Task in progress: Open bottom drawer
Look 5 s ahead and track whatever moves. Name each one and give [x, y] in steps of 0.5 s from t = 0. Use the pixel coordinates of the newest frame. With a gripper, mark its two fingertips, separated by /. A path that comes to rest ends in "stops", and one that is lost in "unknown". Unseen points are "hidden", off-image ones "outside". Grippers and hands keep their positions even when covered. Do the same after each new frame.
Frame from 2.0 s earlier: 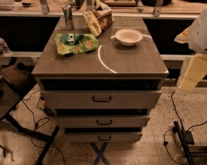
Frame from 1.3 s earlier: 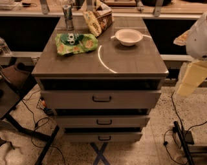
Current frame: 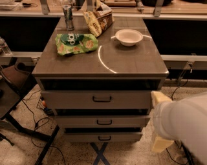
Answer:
white gripper with yellow fingers: [152, 92]/[155, 151] [143, 106]/[145, 155] [139, 114]/[142, 160] [134, 126]/[137, 164] [131, 139]/[133, 164] [129, 138]/[131, 164] [127, 135]/[127, 164] [123, 137]/[123, 164] [122, 141]/[122, 164] [118, 138]/[119, 164] [115, 138]/[116, 164]

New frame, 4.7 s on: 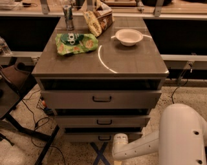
grey drawer with black handle: [103, 136] [103, 136] [103, 136] [103, 136] [103, 136] [103, 137] [103, 137] [103, 140] [103, 140] [103, 141] [103, 143]
white gripper with yellow fingers: [116, 138]/[117, 164] [114, 138]/[115, 164] [111, 137]/[112, 164] [109, 137]/[109, 164] [106, 137]/[107, 164] [106, 139]/[107, 158] [105, 141]/[106, 150] [105, 145]/[105, 148] [105, 146]/[105, 149] [105, 148]/[105, 150] [106, 152]/[106, 154]

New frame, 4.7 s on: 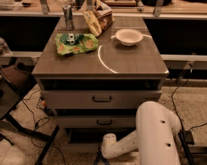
grey drawer with black handle: [103, 141] [103, 143] [103, 145] stops
white gripper with yellow fingers: [105, 148]/[105, 151] [106, 154]/[107, 156] [107, 160]/[108, 161] [109, 163]/[109, 164] [109, 159]/[110, 161] [110, 155]/[111, 158] [114, 151]/[114, 154] [119, 148]/[120, 151] [123, 147]/[123, 150] [125, 147]/[126, 150] [128, 147]/[129, 150]

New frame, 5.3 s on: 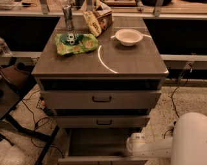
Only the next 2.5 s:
grey drawer with black handle: [103, 147] [103, 147] [103, 148] [103, 149] [103, 150] [103, 151]
white gripper with yellow fingers: [128, 150]/[129, 152] [128, 153]/[128, 155] [128, 157]/[129, 159] [129, 160]/[129, 162] [131, 163]/[131, 164] [133, 164]/[133, 164]

